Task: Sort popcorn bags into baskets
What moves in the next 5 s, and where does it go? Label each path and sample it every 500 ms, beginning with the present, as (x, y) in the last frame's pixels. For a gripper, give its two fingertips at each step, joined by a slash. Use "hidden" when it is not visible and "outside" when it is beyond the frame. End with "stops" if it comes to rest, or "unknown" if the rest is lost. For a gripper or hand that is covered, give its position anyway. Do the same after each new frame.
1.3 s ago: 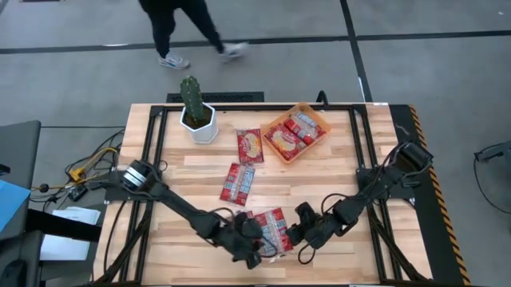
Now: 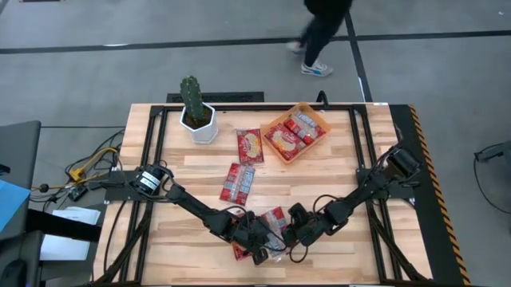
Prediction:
red popcorn bag: (272, 232) (279, 202) (287, 172) (295, 142) (302, 125) stops
robot's left gripper: (266, 237)/(267, 237) (263, 236)/(264, 237) (251, 224)/(251, 224) (231, 204)/(231, 205) (237, 172)/(237, 172) (237, 166)/(239, 169) (233, 164)/(237, 171) (224, 173)/(230, 178) (224, 181)/(231, 184) (226, 183)/(234, 186) (232, 188)/(239, 190)
robot's right gripper: (281, 232)/(285, 229) (281, 231)/(282, 231) (285, 196)/(285, 196) (304, 143)/(304, 142) (310, 119)/(311, 118) (309, 124)/(311, 123) (314, 122)/(318, 117) (309, 108)/(315, 104) (283, 157)/(288, 154) (265, 185)/(270, 183) (249, 196)/(253, 194)

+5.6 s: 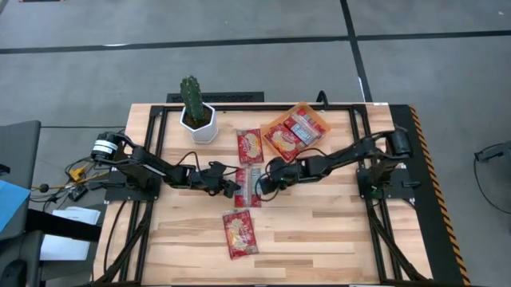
red popcorn bag: (248, 187) (245, 187) (245, 187) (246, 185) (277, 141) (286, 136) stops
red popcorn bag: (250, 146) (250, 146) (250, 146) (250, 146) (250, 146) (250, 146) (250, 146) (250, 146) (250, 146) (249, 147) (250, 164)
robot's left gripper: (233, 188)/(240, 190) (235, 187)/(242, 190) (237, 188)/(244, 190) (238, 188)/(243, 191) (237, 176)/(239, 178) (234, 175)/(238, 177) (233, 173)/(237, 175) (229, 159)/(235, 162) (244, 154)/(245, 155) (248, 156)/(248, 156) (244, 182)/(244, 182)
robot's right gripper: (261, 188)/(269, 185) (250, 191)/(257, 190) (247, 189)/(253, 189) (248, 188)/(249, 187) (278, 141)/(279, 141) (294, 136)/(295, 135) (289, 140)/(292, 136) (290, 128)/(295, 123) (295, 133)/(299, 129) (296, 143)/(298, 139) (294, 164)/(296, 160)

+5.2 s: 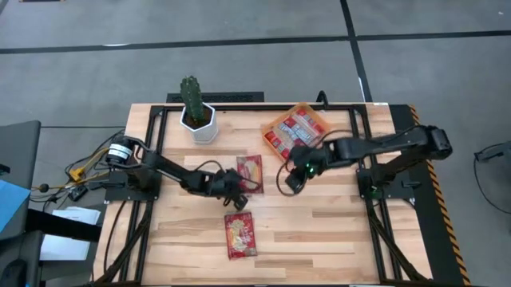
red popcorn bag: (250, 175) (249, 176) (248, 178) (251, 170) (273, 131) (287, 133) (286, 135) stops
robot's left gripper: (240, 192)/(240, 192) (238, 198)/(238, 198) (239, 199)/(239, 199) (239, 197)/(241, 198) (232, 170)/(234, 173) (228, 169)/(231, 171) (227, 170)/(231, 173) (219, 195)/(222, 199) (213, 214)/(216, 217) (218, 223)/(224, 227) (227, 235)/(233, 238)
robot's right gripper: (287, 179)/(290, 175) (258, 188)/(266, 184) (249, 188)/(255, 185) (251, 176)/(251, 176) (286, 130)/(287, 130) (294, 138)/(294, 137) (290, 137)/(292, 134) (294, 141)/(297, 136) (283, 202)/(287, 198) (264, 224)/(269, 221) (253, 231)/(258, 229)

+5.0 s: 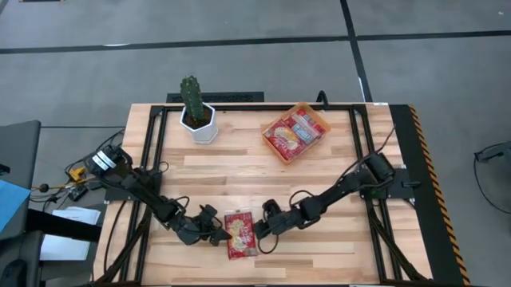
red popcorn bag: (240, 235) (240, 235) (240, 235) (239, 235) (237, 232) (249, 213) (263, 189) (264, 186) (266, 182) stops
robot's left gripper: (227, 235)/(233, 238) (227, 232)/(234, 235) (229, 228)/(236, 232) (232, 225)/(239, 228) (234, 225)/(241, 229) (238, 222)/(245, 226) (250, 204)/(255, 207) (250, 188)/(255, 190) (258, 180)/(258, 180) (262, 186)/(262, 187) (254, 187)/(254, 187)
robot's right gripper: (253, 231)/(258, 229) (250, 230)/(256, 228) (250, 225)/(255, 223) (245, 224)/(250, 222) (247, 224)/(247, 224) (253, 206)/(254, 206) (274, 164)/(275, 164) (299, 183)/(304, 180) (289, 187)/(293, 185) (287, 187)/(292, 184) (280, 181)/(290, 179)

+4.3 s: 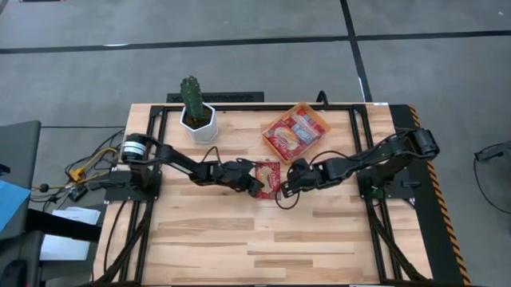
red popcorn bag: (267, 180) (265, 180) (263, 181) (260, 181) (259, 180) (273, 145) (300, 116) (304, 123) stops
robot's left gripper: (265, 185)/(265, 185) (257, 188)/(257, 188) (254, 188)/(254, 188) (254, 190)/(254, 190) (254, 189)/(254, 189) (245, 173)/(245, 173) (241, 174)/(241, 174) (240, 173)/(240, 173) (239, 172)/(242, 174) (239, 164)/(241, 169) (210, 145)/(210, 152)
robot's right gripper: (288, 186)/(293, 184) (283, 183)/(292, 180) (274, 185)/(283, 183) (265, 185)/(270, 185) (267, 185)/(267, 185) (277, 149)/(278, 149) (312, 112)/(312, 112) (312, 121)/(312, 120) (311, 122)/(315, 119) (320, 106)/(324, 100) (331, 133)/(328, 123)

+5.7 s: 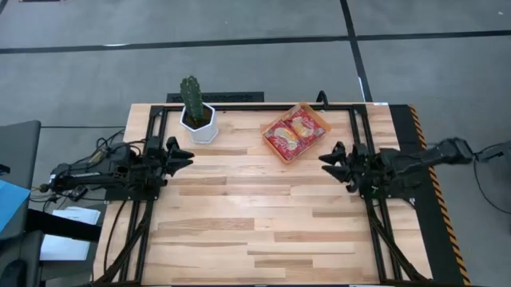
robot's right gripper: (322, 166)/(318, 157) (352, 151)/(348, 140) (330, 158)/(329, 148) (323, 159)/(324, 150) (325, 171)/(323, 160) (320, 166)/(319, 156) stops

